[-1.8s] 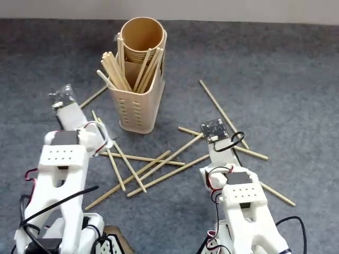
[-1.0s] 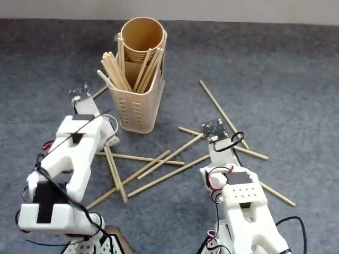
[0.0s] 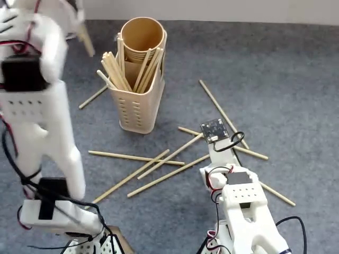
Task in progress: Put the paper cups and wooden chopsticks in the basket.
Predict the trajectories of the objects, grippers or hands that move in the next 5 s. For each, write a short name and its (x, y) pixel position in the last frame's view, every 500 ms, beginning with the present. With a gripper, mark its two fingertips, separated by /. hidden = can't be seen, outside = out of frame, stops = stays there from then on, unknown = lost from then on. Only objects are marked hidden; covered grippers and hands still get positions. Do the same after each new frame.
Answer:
stack of paper cups: (142, 46) (142, 46) (142, 46) (142, 46) (142, 46) (142, 46) (142, 46) (142, 46) (142, 45) (142, 45) (138, 40)
wooden chopstick: (76, 24) (93, 49) (111, 74) (121, 89) (121, 89) (121, 89) (121, 89) (121, 89) (121, 89) (120, 88) (117, 83)
wooden chopstick: (78, 25) (100, 46) (122, 67) (136, 79) (136, 79) (136, 79) (136, 79) (136, 79) (135, 79) (135, 78) (132, 72)
wooden chopstick: (177, 152) (177, 152) (177, 152) (177, 152) (177, 152) (177, 152) (177, 152) (175, 147) (174, 147) (173, 147) (179, 108)
wooden chopstick: (137, 158) (137, 158) (137, 158) (137, 158) (137, 158) (137, 158) (137, 158) (136, 159) (135, 159) (136, 158) (130, 152)
wooden chopstick: (121, 82) (121, 82) (121, 82) (121, 82) (121, 82) (121, 82) (121, 82) (121, 82) (120, 82) (120, 81) (117, 76)
wooden chopstick: (124, 81) (124, 81) (124, 81) (124, 81) (124, 81) (124, 81) (124, 81) (124, 81) (124, 81) (123, 80) (120, 75)
wooden chopstick: (120, 86) (120, 86) (120, 86) (120, 86) (120, 86) (120, 86) (120, 86) (120, 86) (119, 85) (119, 85) (115, 80)
wooden chopstick: (122, 84) (122, 84) (122, 84) (122, 84) (122, 84) (122, 84) (122, 84) (122, 84) (122, 83) (122, 83) (118, 78)
wooden chopstick: (122, 69) (122, 69) (122, 69) (122, 69) (122, 69) (122, 69) (122, 69) (122, 69) (122, 68) (122, 68) (119, 63)
wooden chopstick: (144, 79) (144, 79) (144, 79) (144, 79) (144, 79) (144, 79) (144, 79) (144, 79) (144, 79) (144, 79) (142, 72)
left gripper: (71, 25)/(79, 22) (75, 29)/(87, 25) (78, 32)/(95, 29) (90, 54)/(110, 53) (117, 102)/(136, 109) (143, 151)/(162, 165) (151, 148)/(168, 164) (146, 148)/(160, 161) (147, 151)/(162, 166) (153, 158)/(164, 167) (156, 117)/(162, 124)
right gripper: (222, 172)/(230, 170) (222, 172)/(230, 170) (222, 172)/(230, 170) (228, 172)/(235, 170) (242, 170)/(249, 170) (255, 169)/(263, 170) (263, 180)/(270, 182) (255, 181)/(263, 182) (253, 180)/(260, 181) stops

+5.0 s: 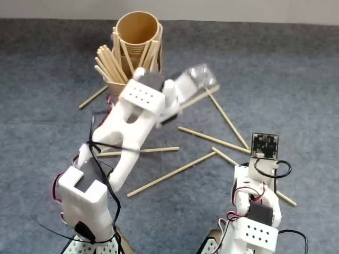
beige plastic basket: (136, 84) (121, 77) (84, 75) (84, 75) (84, 75) (84, 75) (86, 75) (93, 77) (125, 80) (143, 84) (141, 86)
stack of paper cups: (138, 40) (109, 34) hidden (57, 55) (57, 55) (57, 55) (58, 55) (64, 58) (123, 40) (150, 37) (144, 43)
wooden chopstick: (117, 83) hidden (33, 92) hidden hidden (33, 92) (33, 92) (33, 94) (40, 100) (51, 105) (51, 107)
wooden chopstick: (132, 72) hidden (35, 96) hidden hidden (35, 96) (35, 96) (36, 97) (51, 97) (63, 107) (65, 114)
wooden chopstick: (179, 108) hidden hidden hidden hidden (10, 135) stops
wooden chopstick: (117, 76) hidden (36, 81) hidden hidden (36, 81) (36, 81) (37, 82) (36, 80) stops
wooden chopstick: (120, 75) hidden (49, 77) hidden hidden (49, 77) (50, 78) (58, 80) (54, 79) (48, 78) (47, 80)
wooden chopstick: (116, 88) hidden (28, 90) hidden hidden (28, 90) (28, 90) (28, 91) (25, 89) stops
wooden chopstick: (115, 80) hidden hidden hidden hidden (50, 91) (51, 91) (59, 90) (61, 89) (61, 95) (63, 98)
wooden chopstick: (118, 78) hidden hidden hidden hidden (53, 93) (55, 93) (63, 92) (64, 89) (64, 92) (66, 97)
wooden chopstick: (119, 63) hidden hidden hidden hidden (56, 79) (57, 80) (64, 82) (81, 53) (90, 56) (90, 71)
wooden chopstick: (137, 73) hidden hidden hidden hidden (56, 83) (57, 83) (64, 85) (86, 59) (96, 73) (96, 95)
wooden chopstick: (142, 72) hidden hidden hidden hidden (59, 77) (61, 78) (66, 80) (77, 48) (96, 80) (109, 118)
left gripper: (156, 117)/(162, 124) (143, 50)/(151, 56) (103, 40)/(111, 43) (16, 45)/(29, 42) (8, 111)/(27, 105) (3, 151)/(26, 143) (3, 151)/(27, 144) (4, 152)/(28, 145) (3, 152)/(26, 145) (3, 139)/(24, 131) (15, 117)/(36, 110)
right gripper: (251, 180)/(258, 181) (249, 179)/(256, 180) (247, 179)/(254, 179) (247, 179)/(254, 179) (200, 122)/(216, 117) (146, 74)/(169, 64) (116, 71)/(136, 60) (127, 71)/(143, 63) (154, 76)/(167, 72) (167, 82)/(180, 79) (172, 78)/(189, 75)

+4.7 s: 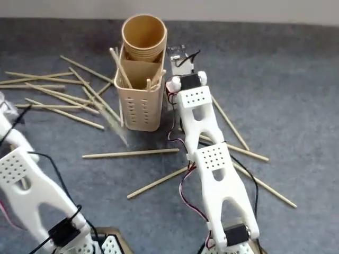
wooden chopstick: (56, 107) (48, 107) (41, 107) (38, 107) stops
wooden chopstick: (10, 135) (10, 135) (10, 135) (10, 135) (10, 135) (10, 135) (12, 134) (15, 131) (19, 129) stops
wooden chopstick: (27, 189) (27, 189) (27, 189) (27, 189) (27, 189) (27, 189) hidden hidden hidden hidden (130, 50)
wooden chopstick: (106, 116) (111, 119) (115, 122) stops
left gripper: (3, 130)/(24, 122) (24, 109)/(45, 101) (45, 88)/(66, 81) (50, 77)/(72, 70) (19, 111)/(40, 103) (7, 159)/(24, 151) (25, 146)/(39, 139) (48, 96)/(59, 91) (70, 46)/(79, 43) (93, 30)/(101, 28) (116, 37)/(124, 35)
right gripper: (165, 84)/(179, 80) (176, 74)/(195, 71) (186, 65)/(211, 62) (253, 72)/(279, 74) (280, 110)/(302, 113) (251, 151)/(264, 151) (238, 166)/(246, 165) (237, 167)/(245, 166) (236, 169)/(244, 168) stops

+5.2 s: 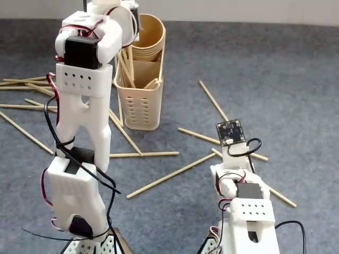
wooden chopstick: (38, 107) (38, 107) (38, 107) (38, 107) (38, 107) (39, 107) (33, 82) (59, 59) (111, 47) hidden hidden
wooden chopstick: (65, 114) (65, 114) (65, 114) (65, 114) (65, 114) (65, 114) (49, 96) (67, 71) (115, 51) hidden hidden
wooden chopstick: (130, 50) (126, 67) (124, 74) (124, 74) (124, 74) (124, 74) (124, 74) hidden hidden hidden (124, 74)
left gripper: (125, 40)/(133, 38) (77, 37)/(94, 33) (28, 85)/(48, 77) (18, 116)/(37, 104) (32, 113)/(52, 99) (41, 111)/(54, 102) (33, 86)/(40, 81) (53, 70)/(61, 68) (99, 71)/(107, 72) (125, 58)/(133, 60) (133, 40)/(141, 42)

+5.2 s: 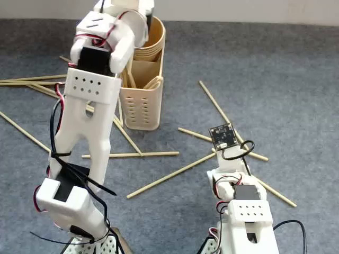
wooden chopstick: (128, 45) (131, 68) (129, 64) stops
wooden chopstick: (130, 48) (135, 69) (131, 71) stops
wooden chopstick: (36, 79) (36, 79) (36, 79) (36, 79) (36, 79) (36, 79) hidden hidden (45, 52) stops
wooden chopstick: (47, 83) (47, 83) (47, 83) (47, 83) (47, 83) (47, 82) (50, 77) (52, 74) stops
wooden chopstick: (25, 84) (25, 84) (25, 84) (25, 84) (25, 84) (25, 85) (26, 89) (26, 92) stops
wooden chopstick: (63, 98) (63, 98) (63, 98) (63, 98) (63, 98) (64, 91) (68, 65) (81, 97) (96, 133) stops
wooden chopstick: (69, 99) (69, 99) (69, 99) (69, 99) (69, 99) (69, 88) (70, 48) (94, 13) (136, 16) hidden hidden
left gripper: (127, 41)/(136, 42) (112, 35)/(131, 34) (29, 82)/(49, 72) (23, 121)/(42, 110) (39, 113)/(58, 102) (54, 92)/(71, 82) (64, 54)/(75, 49) (94, 28)/(102, 26) (132, 28)/(139, 28) (133, 34)/(140, 34) (128, 30)/(136, 30)

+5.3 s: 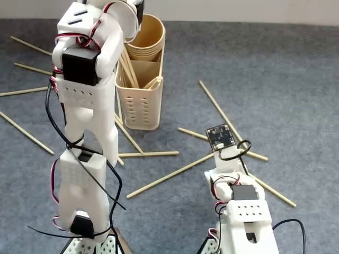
wooden chopstick: (128, 62) (128, 62) (128, 67) (128, 71) (128, 75) stops
wooden chopstick: (20, 128) (20, 128) (19, 129) (18, 129) (17, 130) hidden hidden (137, 33) (131, 68) (129, 83) (129, 83)
wooden chopstick: hidden (136, 47) (140, 63) (144, 79) (148, 95) stops
left gripper: (130, 25)/(138, 25) (127, 25)/(142, 25) (91, 63)/(104, 62) (55, 101)/(66, 98) (19, 139)/(29, 134) (12, 61)/(19, 57) (132, 36)/(140, 36) (126, 33)/(141, 33) (45, 63)/(64, 56) (46, 85)/(64, 77) (78, 95)/(95, 88)

